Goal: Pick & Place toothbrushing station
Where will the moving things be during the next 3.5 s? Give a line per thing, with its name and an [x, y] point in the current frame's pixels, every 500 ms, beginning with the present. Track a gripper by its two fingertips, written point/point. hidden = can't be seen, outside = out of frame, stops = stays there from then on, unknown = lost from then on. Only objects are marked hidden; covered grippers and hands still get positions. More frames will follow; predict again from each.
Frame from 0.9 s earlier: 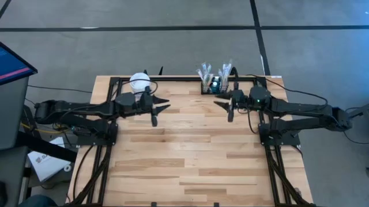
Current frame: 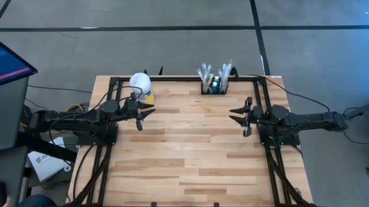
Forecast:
robot's left gripper: [154, 105]/[155, 109] [152, 107]/[152, 110] [148, 110]/[149, 113] stops

